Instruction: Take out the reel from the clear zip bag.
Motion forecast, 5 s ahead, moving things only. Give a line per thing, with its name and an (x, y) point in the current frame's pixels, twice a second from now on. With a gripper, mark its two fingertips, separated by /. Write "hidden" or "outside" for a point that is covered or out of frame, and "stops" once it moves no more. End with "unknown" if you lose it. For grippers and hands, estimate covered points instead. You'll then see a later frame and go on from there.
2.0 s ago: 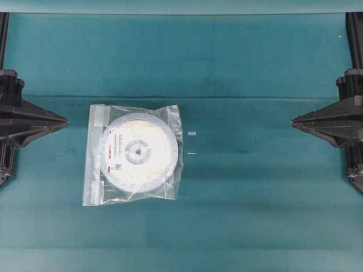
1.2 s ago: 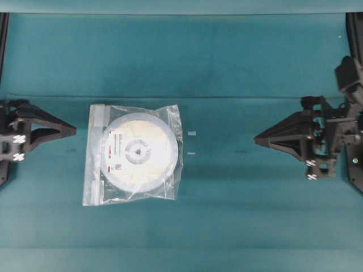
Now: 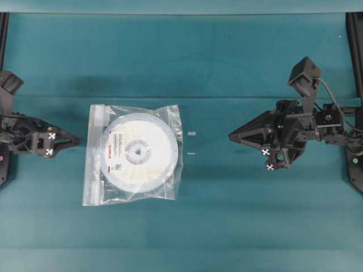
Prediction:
robot's left gripper: (71, 131)/(83, 141) (80, 137)/(94, 147) (87, 137)/(101, 147) (90, 137)/(104, 147) (93, 142)/(94, 143) stops
robot's right gripper: (233, 135)/(233, 134) (233, 135)/(234, 134) (233, 135)/(234, 134) (234, 135)/(234, 134) (234, 137)/(234, 136) (224, 140)/(226, 139) (186, 146)/(207, 137) (170, 152)/(192, 142) (158, 152)/(180, 142) (152, 150)/(175, 141) (155, 148)/(171, 141)

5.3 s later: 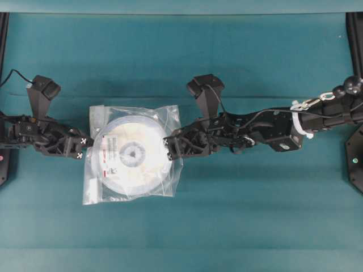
white component reel: (132, 155) (142, 154) (165, 158) (186, 157) (204, 156) (215, 155) (227, 154) (229, 154) stops
robot's left gripper: (94, 142)/(94, 143) (94, 142)/(94, 143) (94, 142)/(95, 143) (94, 142)/(94, 143) (94, 142)/(95, 142) (94, 142)/(95, 142) (94, 142)/(95, 142) (94, 142)/(95, 142) (95, 142)/(95, 142) (95, 141)/(97, 143) (92, 136)/(107, 148)
robot's right gripper: (165, 142)/(166, 141) (178, 144)/(179, 144) (201, 148)/(202, 148) (222, 148)/(224, 148) (242, 147)/(244, 147) (252, 145)/(254, 145) (265, 146)/(266, 146) (266, 146)/(267, 146) (257, 148)/(276, 146) (253, 148)/(274, 144) (253, 147)/(273, 142)

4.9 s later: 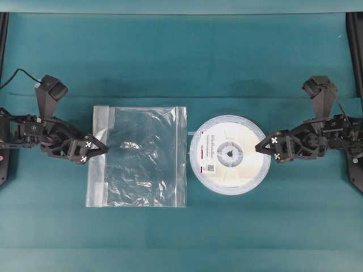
robot's left gripper: (92, 136)/(109, 148) (80, 128)/(95, 144) (73, 119)/(80, 146) (70, 120)/(67, 157) (60, 113)/(55, 153) (55, 111)/(50, 152) (53, 111)/(48, 151) stops
robot's right gripper: (253, 147)/(273, 143) (256, 145)/(270, 134) (260, 154)/(266, 127) (280, 165)/(275, 124) (312, 168)/(300, 121) (315, 165)/(303, 118) (317, 155)/(307, 108) (320, 149)/(311, 103) (323, 149)/(313, 103) (323, 152)/(312, 105) (323, 152)/(312, 105)

